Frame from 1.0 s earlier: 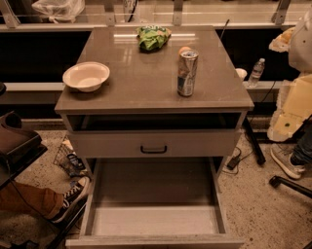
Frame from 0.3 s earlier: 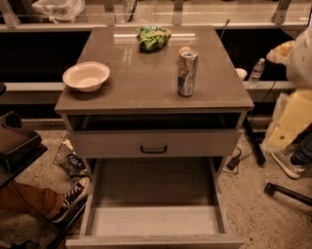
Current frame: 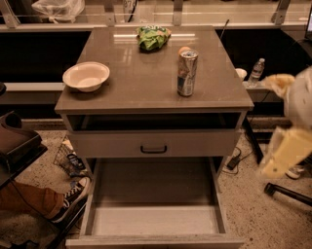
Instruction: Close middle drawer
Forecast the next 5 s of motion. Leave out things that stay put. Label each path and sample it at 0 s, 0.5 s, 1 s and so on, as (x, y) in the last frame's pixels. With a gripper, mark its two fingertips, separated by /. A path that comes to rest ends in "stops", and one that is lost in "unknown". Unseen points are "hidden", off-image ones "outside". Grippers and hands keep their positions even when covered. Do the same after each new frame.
white robot gripper with yellow fingers: (261, 83)/(262, 176) (258, 129)/(247, 213) (255, 146)/(239, 225) (251, 156)/(233, 229) (245, 177)/(221, 244) (253, 206)/(234, 247) outside outside outside outside (191, 247)/(195, 247)

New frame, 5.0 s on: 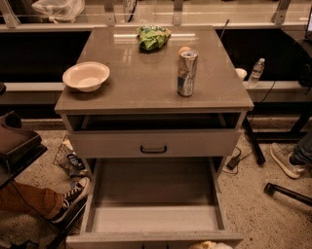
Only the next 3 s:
grey wooden drawer with black handle: (155, 204) (155, 196) (155, 187) (155, 179) (155, 173) (155, 172) (155, 168)
white robot gripper with yellow fingers: (191, 247)/(195, 247) (187, 236)/(189, 240) (182, 226)/(183, 231) (178, 215)/(178, 221) (173, 203)/(173, 209) (175, 195)/(176, 200) (179, 188)/(179, 193)

